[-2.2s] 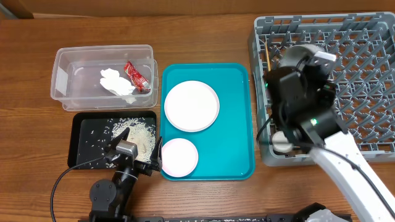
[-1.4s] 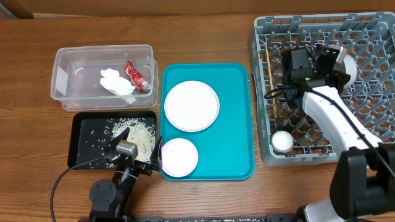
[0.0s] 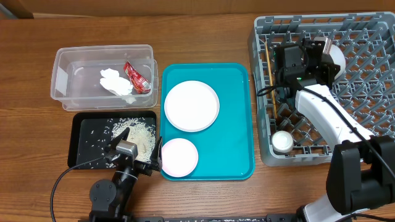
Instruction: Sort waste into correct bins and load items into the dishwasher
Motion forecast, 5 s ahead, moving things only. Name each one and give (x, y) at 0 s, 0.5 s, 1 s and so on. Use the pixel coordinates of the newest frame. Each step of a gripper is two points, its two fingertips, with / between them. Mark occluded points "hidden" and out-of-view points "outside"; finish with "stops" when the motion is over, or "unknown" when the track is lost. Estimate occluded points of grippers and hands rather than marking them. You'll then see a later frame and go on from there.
white bowl: (333, 61) (334, 63) (335, 65) (326, 73) (311, 82) (306, 83) stops
small pink bowl: (179, 157) (179, 157) (179, 157) (179, 157) (179, 157) (179, 157) (179, 157) (200, 155) (250, 81) (314, 72) (361, 69)
robot's right gripper: (338, 70)/(339, 70) (336, 74)/(336, 74) (340, 71)/(340, 71) (328, 75)/(331, 75) (292, 81)/(308, 77) (211, 132)/(223, 125) (195, 161)/(204, 155) (218, 149)/(218, 149) (297, 71)/(297, 71) (377, 77)/(377, 77) (370, 78)/(370, 78)

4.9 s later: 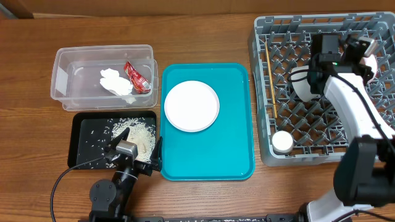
small pink bowl: (364, 65) (355, 71) (352, 69) (354, 66) (341, 69) (333, 73) (328, 78) (325, 81) stops
pale pink plate: (191, 106) (191, 106) (191, 106) (191, 106) (191, 106) (191, 106) (191, 106) (191, 106) (192, 106) (193, 109) (218, 87)
robot's right gripper: (373, 76)/(373, 76) (364, 79)/(365, 79) (361, 77)/(361, 77) (364, 74)/(364, 74) (350, 79)/(353, 79) (329, 76)/(339, 77) (252, 84)/(269, 82) (215, 112)/(225, 112) (216, 114)/(221, 115) (217, 115)/(221, 116) (240, 106)/(240, 106)

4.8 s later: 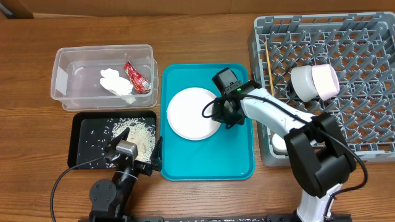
pale pink plate: (194, 113) (254, 46) (286, 37) (300, 40) (296, 40) (291, 40) stops
robot's right gripper: (223, 118)/(223, 118) (289, 58)/(289, 58) (326, 38)/(326, 38) (302, 44)/(322, 44) (254, 60)/(288, 55) (222, 134)/(255, 110) (263, 139)/(302, 118) (275, 122)/(310, 111) (261, 140)/(289, 126) stops

